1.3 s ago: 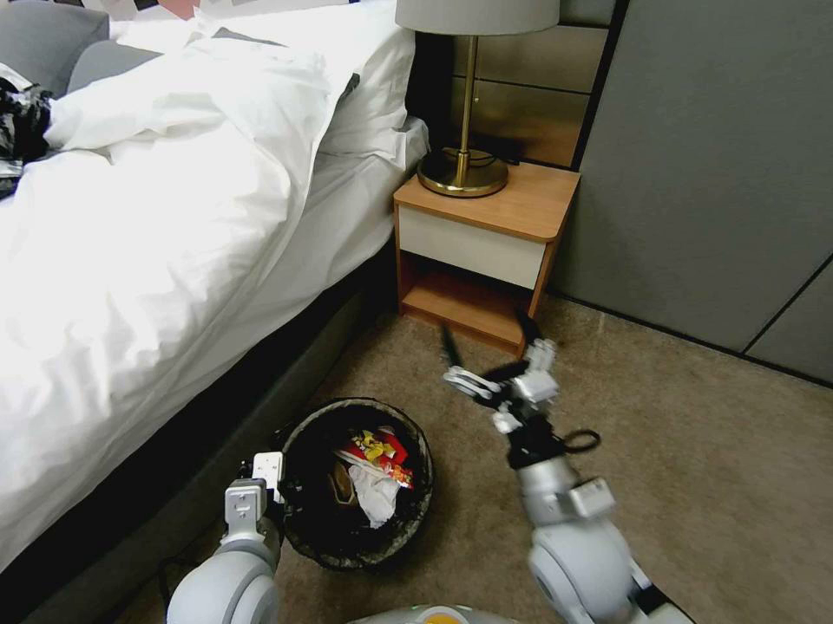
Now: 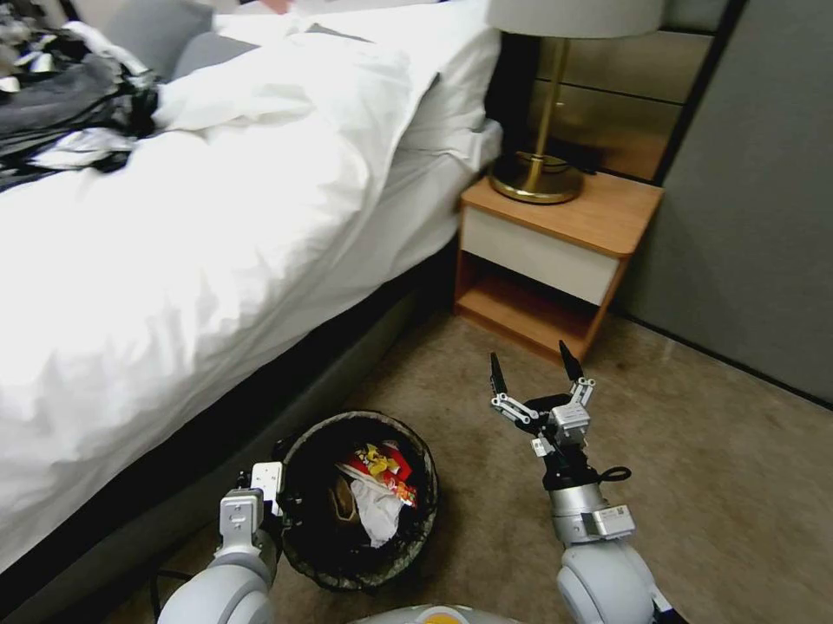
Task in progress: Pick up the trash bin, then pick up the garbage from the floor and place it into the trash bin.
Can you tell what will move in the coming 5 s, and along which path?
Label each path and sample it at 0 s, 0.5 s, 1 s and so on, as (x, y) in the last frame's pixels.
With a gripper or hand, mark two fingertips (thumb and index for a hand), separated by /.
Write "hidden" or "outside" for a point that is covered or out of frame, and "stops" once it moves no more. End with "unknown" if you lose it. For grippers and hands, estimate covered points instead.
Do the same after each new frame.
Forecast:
human hand: outside outside outside (75, 128)/(98, 140) (240, 106)/(268, 111) (369, 103)/(394, 108) (492, 101)/(520, 107) (648, 113)/(685, 119) (759, 125)/(800, 131) outside outside
robot's right gripper: (561, 345)/(496, 356) (543, 351)/(479, 368) (534, 354)/(471, 374) (527, 355)/(463, 377) (525, 354)/(460, 376) (523, 354)/(458, 378) (519, 356)/(454, 381) (517, 358)/(453, 383) stops

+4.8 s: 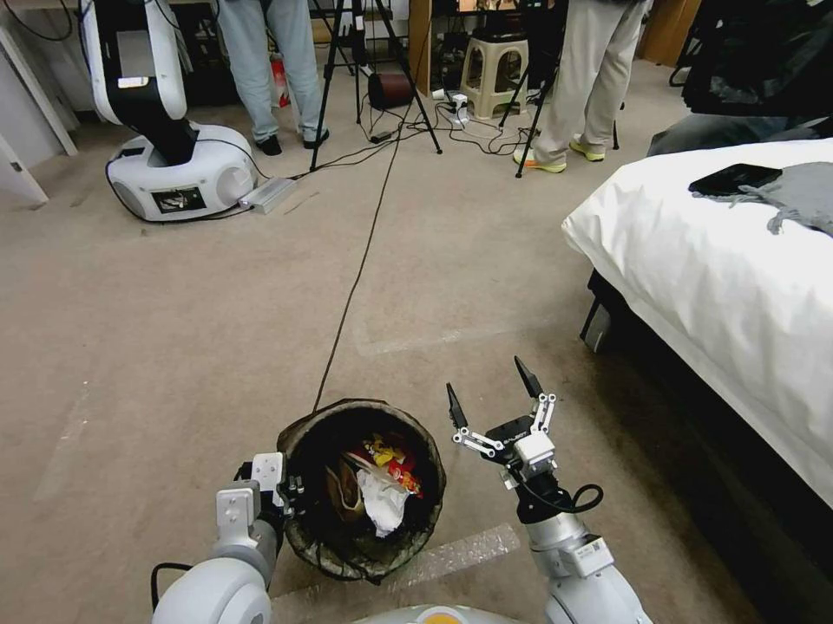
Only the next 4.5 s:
trash bin with black liner: (363, 491) (366, 487) (380, 468) (386, 456) (383, 449) (386, 425) (390, 401) (397, 394) stops
robot's left gripper: (294, 463)/(294, 463) (297, 461)/(297, 461) (327, 452)/(327, 452) (327, 445)/(327, 445) (325, 448)/(325, 448) (330, 448)/(333, 446) (317, 427)/(346, 418) (309, 399)/(355, 385) (286, 392)/(338, 382) (226, 391)/(294, 382)
robot's right gripper: (515, 361)/(450, 387) (516, 362)/(451, 387) (519, 359)/(453, 385) (546, 339)/(476, 363) (569, 330)/(495, 353) (552, 342)/(481, 366) (526, 362)/(458, 391) (512, 372)/(446, 405) (531, 357)/(462, 381) (561, 348)/(489, 361)

